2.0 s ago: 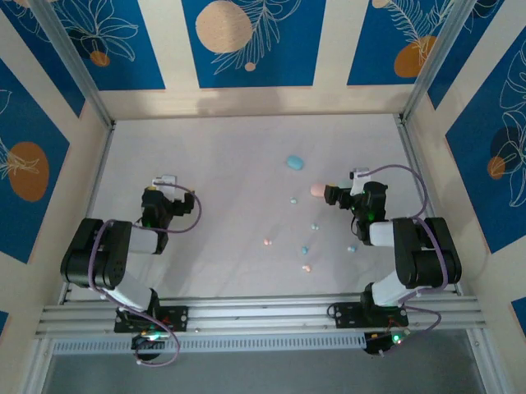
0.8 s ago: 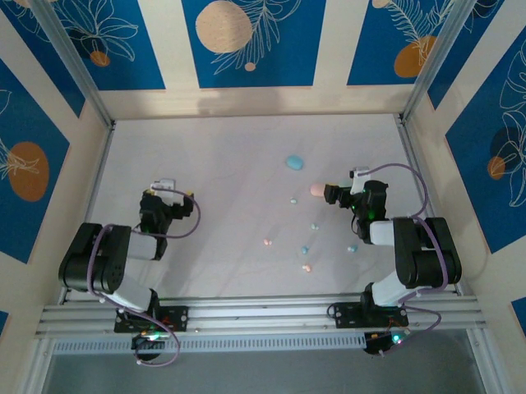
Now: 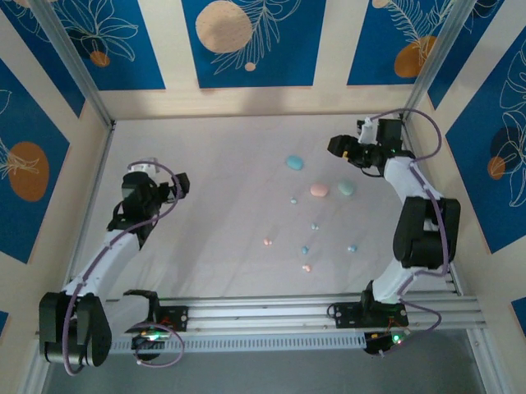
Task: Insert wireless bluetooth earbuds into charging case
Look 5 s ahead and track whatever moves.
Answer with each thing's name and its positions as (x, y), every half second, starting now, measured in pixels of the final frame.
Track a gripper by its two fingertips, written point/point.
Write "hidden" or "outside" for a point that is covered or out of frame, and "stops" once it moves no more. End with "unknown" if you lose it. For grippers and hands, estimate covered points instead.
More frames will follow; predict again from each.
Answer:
blue earbud charging case: (295, 163) (295, 163) (295, 163) (295, 163) (292, 165) (290, 166) hidden (260, 181) (258, 179) (256, 177) (255, 175)
robot's left gripper: (153, 182)/(180, 176) (179, 197)/(201, 189) (187, 200)/(208, 192) (188, 200)/(208, 192) (188, 198)/(209, 191) (188, 197)/(209, 190) (197, 187)/(215, 179) (239, 181)/(253, 177) (253, 178)/(260, 177) (250, 174)/(254, 172) (249, 174)/(251, 171)
robot's right gripper: (333, 145)/(346, 153) (302, 149)/(315, 154) (292, 157)/(307, 159) (286, 167)/(302, 166) (288, 167)/(301, 163) (288, 164)/(297, 160) (272, 163)/(280, 158) (260, 182)/(265, 171) (258, 182)/(262, 171) (264, 186)/(275, 165) (261, 180)/(269, 161)

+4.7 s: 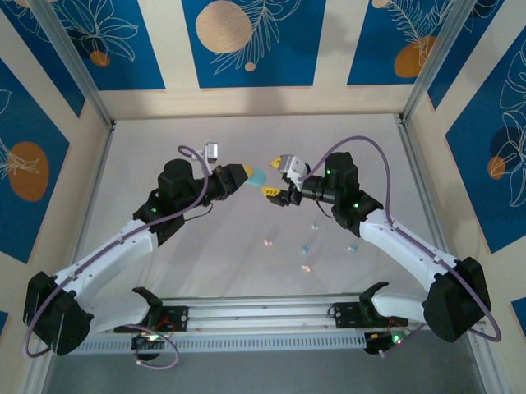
robot's left gripper: (249, 173)/(251, 171) (249, 172)/(251, 168) (250, 170)/(251, 167) (251, 171)/(252, 167) (249, 172)/(254, 166) (241, 178)/(252, 196) (253, 177)/(260, 194) (256, 178)/(261, 192) stops
robot's right gripper: (265, 181)/(275, 161) (260, 181)/(267, 164) (258, 177)/(266, 159) (257, 177)/(264, 161) (261, 175)/(265, 164) (266, 178)/(266, 168) (263, 184)/(263, 174) (263, 184)/(262, 174) (263, 185)/(262, 174) (263, 186)/(262, 173) (265, 173)/(266, 160)

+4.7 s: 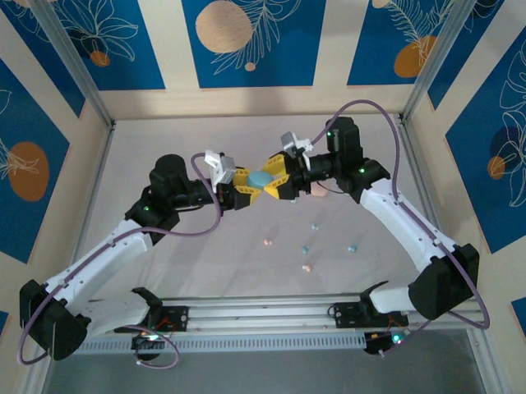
blue earbud charging case: (261, 180) (258, 177) (255, 173) stops
blue earbud: (352, 249) (352, 249) (352, 249) (352, 249) (352, 249) (352, 249) (352, 249) (351, 249) (348, 246) (344, 243) (339, 240)
robot's left gripper: (257, 180)/(260, 190) (258, 182)/(261, 192) (254, 179)/(258, 188) (251, 173)/(255, 182) stops
robot's right gripper: (264, 181)/(264, 167) (264, 167)/(268, 156) (287, 142)/(297, 136) (329, 164)/(336, 168) (327, 225)/(335, 229) (360, 234)/(367, 242) (357, 240)/(365, 248) (354, 242)/(362, 251) (348, 240)/(355, 247) (345, 235)/(352, 241) (342, 233)/(350, 238)

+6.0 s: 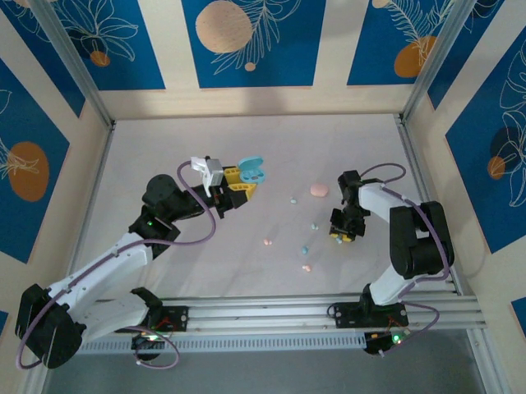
blue earbud: (339, 240) (339, 240) (339, 240) (339, 240) (339, 240) (339, 240) (330, 234) (310, 210) (291, 185) (270, 176) (261, 175)
robot's right gripper: (341, 235)/(348, 237) (343, 235)/(349, 237) (343, 232)/(349, 234) (342, 234)/(349, 235) (342, 234)/(349, 236) (342, 234)/(348, 236) (334, 228)/(337, 229) (295, 186)/(297, 188) (289, 170)/(290, 172) (268, 164)/(269, 166) (261, 158)/(263, 160)

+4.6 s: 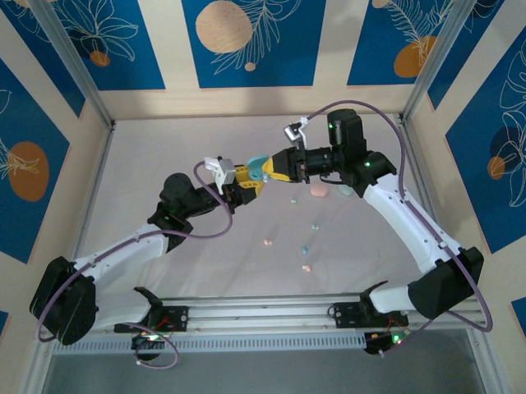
blue earbud charging case: (259, 168) (260, 170) (261, 170) (262, 171) (261, 171) (259, 169) (253, 169) (249, 169) stops
blue earbud: (265, 176) (259, 174) (256, 174) (256, 175) (257, 176) (255, 175) (250, 175) (246, 175) stops
blue earbud: (305, 250) (305, 250) (305, 250) (305, 250) (305, 250) (305, 250) (305, 250) (305, 250) (305, 250) (302, 250) (295, 240)
robot's left gripper: (258, 172)/(263, 180) (260, 173)/(264, 181) (260, 173)/(264, 181) (260, 173)/(264, 181) (260, 175)/(265, 183) (259, 174)/(264, 182) (252, 172)/(257, 180) (245, 172)/(251, 180) stops
robot's right gripper: (265, 163)/(266, 165) (260, 159)/(262, 161) (257, 162)/(259, 163) (257, 163)/(259, 165) (258, 165)/(263, 167) (259, 164)/(268, 167) (307, 164)/(316, 167) (322, 228)/(331, 233) (306, 249)/(317, 253) (299, 248)/(308, 252) (289, 229)/(298, 232)

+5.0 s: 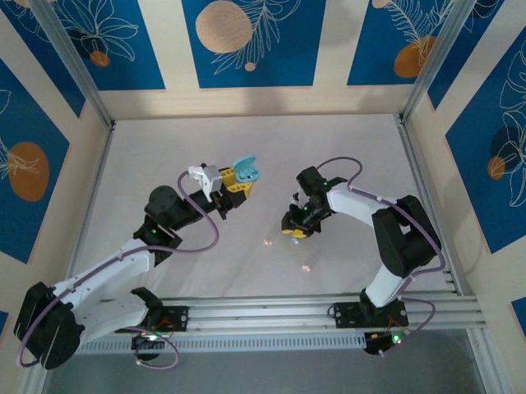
blue earbud charging case: (246, 169) (246, 170) (247, 170) (247, 170) (247, 170) (251, 171) (259, 173) (266, 176) (269, 176) (271, 177) (273, 177)
blue earbud: (243, 176) (244, 176) (244, 176) (244, 176) (244, 176) (249, 178) (256, 180) (263, 182) (265, 182) stops
blue earbud: (295, 240) (295, 240) (295, 241) (293, 242) (291, 241) (291, 224) (293, 197) (289, 179) (281, 178) (277, 180) (277, 181)
robot's left gripper: (244, 173)/(250, 180) (244, 173)/(250, 181) (244, 174)/(250, 181) (244, 174)/(250, 181) (244, 174)/(250, 181) (245, 174)/(251, 181) (252, 174)/(258, 181) (265, 180)/(270, 187) (267, 180)/(273, 187) stops
robot's right gripper: (289, 229)/(298, 232) (294, 229)/(303, 231) (293, 236)/(301, 237) (293, 239)/(300, 240) (292, 238)/(297, 239) (295, 219)/(300, 219) (301, 184)/(306, 186) (291, 170)/(296, 171) (283, 169)/(287, 170) stops

